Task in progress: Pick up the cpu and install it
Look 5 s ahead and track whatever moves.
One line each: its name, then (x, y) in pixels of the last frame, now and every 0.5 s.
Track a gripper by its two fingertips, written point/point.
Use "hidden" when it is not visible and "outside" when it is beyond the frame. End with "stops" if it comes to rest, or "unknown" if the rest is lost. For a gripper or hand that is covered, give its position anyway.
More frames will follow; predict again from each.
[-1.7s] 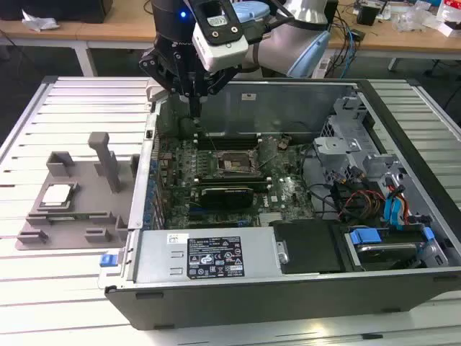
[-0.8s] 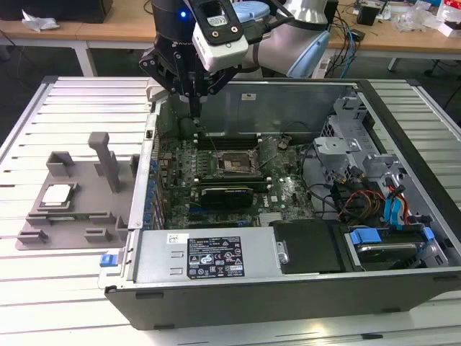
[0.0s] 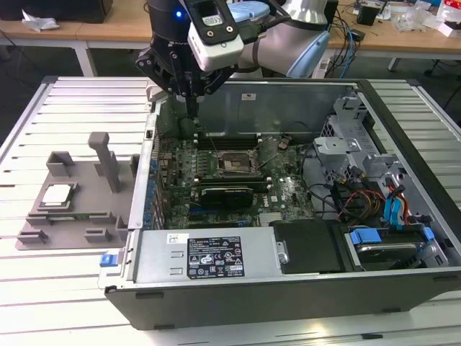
gripper: (194, 117)/(194, 117) (189, 117)/(189, 117) (185, 117)/(184, 117) (179, 117)/(179, 117) (175, 117)/(175, 117) (171, 117)/(171, 117) (166, 116)/(165, 116) (161, 116)/(161, 116) (156, 116)/(156, 116) (149, 115)/(148, 115) (143, 115)/(142, 115)

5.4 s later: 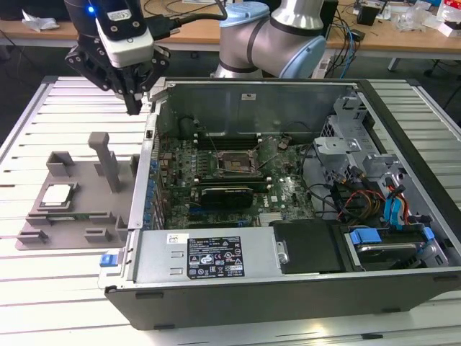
gripper: (138, 115)/(138, 115) (135, 115)/(135, 115) (128, 114)/(128, 114) (122, 112)/(121, 112) (117, 112)/(116, 112) (113, 111)/(112, 111) (108, 110)/(108, 110) (101, 109)/(100, 109) (92, 108)/(92, 108) (83, 106)/(83, 106) (73, 106)/(73, 106)

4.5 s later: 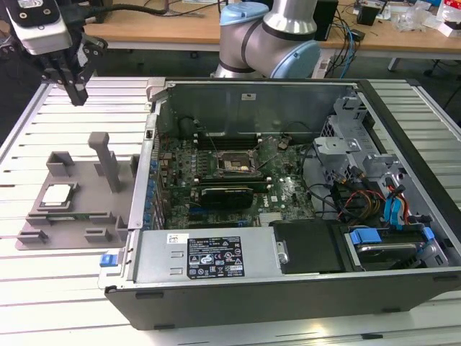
gripper: (83, 106)/(83, 106) (73, 106)/(73, 106) (70, 109)/(70, 109) (67, 113)/(66, 113) (64, 115)/(64, 115) (61, 117)/(61, 117) (58, 119)/(58, 119) (57, 122)/(56, 122) (57, 126)/(57, 126) (57, 133)/(56, 133) (56, 140)/(56, 140)

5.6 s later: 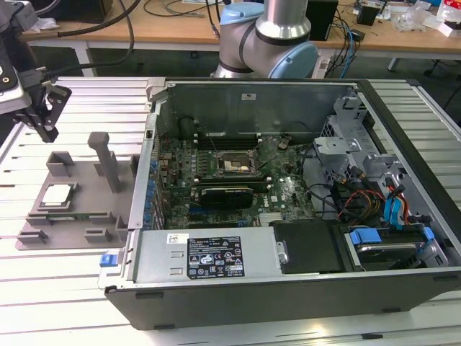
gripper: (56, 143)/(56, 143) (56, 143)/(56, 143) (57, 144)/(56, 144) (57, 145)/(56, 145) (57, 146)/(56, 146) (57, 146)/(56, 146) (57, 147)/(56, 147) (57, 149)/(56, 149) (56, 151)/(56, 151) (55, 155)/(54, 155) (52, 161)/(51, 161)

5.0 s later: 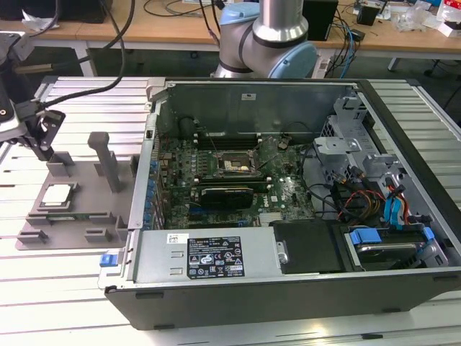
gripper: (52, 161)/(51, 161) (51, 166)/(51, 166) (52, 173)/(52, 173) (53, 178)/(52, 178) (53, 184)/(53, 184) (54, 188)/(54, 188) (57, 188)/(51, 188) (65, 188)/(42, 187) (69, 188)/(39, 188) (71, 192)/(41, 192) (73, 195)/(44, 196)

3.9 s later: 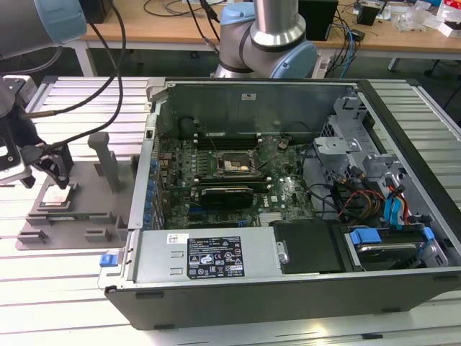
gripper: (68, 187)/(38, 187) (70, 191)/(40, 191) (73, 195)/(43, 195) (76, 196)/(47, 198) stops

